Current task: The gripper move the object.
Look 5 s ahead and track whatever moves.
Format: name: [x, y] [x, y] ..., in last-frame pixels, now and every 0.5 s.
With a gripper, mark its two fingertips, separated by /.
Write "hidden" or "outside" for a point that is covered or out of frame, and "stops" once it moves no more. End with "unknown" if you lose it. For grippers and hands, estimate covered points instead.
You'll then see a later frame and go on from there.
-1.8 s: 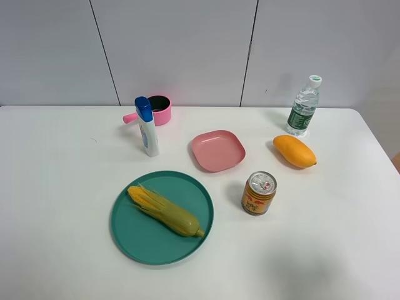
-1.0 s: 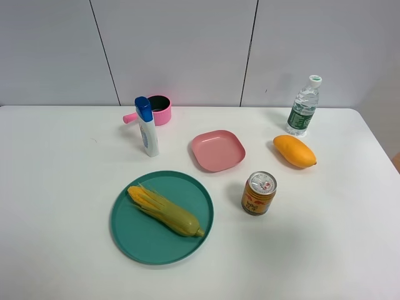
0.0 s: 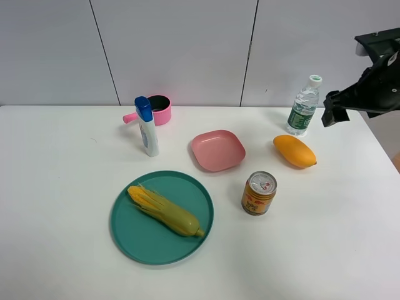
orange mango: [294, 151] [294, 151] [294, 151] [296, 151] [298, 150] [257, 121] [215, 93] [135, 103] [94, 131] [91, 152] [93, 161]
black robot gripper: [342, 120]/[371, 117] [326, 122]/[356, 119] [310, 135]/[339, 127] [303, 143]/[323, 134] [296, 151]/[308, 141] [258, 125]/[269, 113] [220, 99]/[231, 85] [136, 109]/[148, 94] [95, 142]/[106, 126] [92, 167]/[102, 148] [93, 175]/[103, 155]

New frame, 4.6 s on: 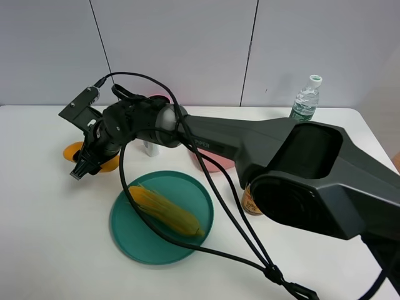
orange mango: [92, 157] [93, 162] [95, 168] [96, 172] stops
black robot gripper: [94, 172]/[103, 153] [92, 176]/[104, 156] [91, 180]/[104, 158] [89, 183]/[104, 161] outside outside outside outside outside outside outside

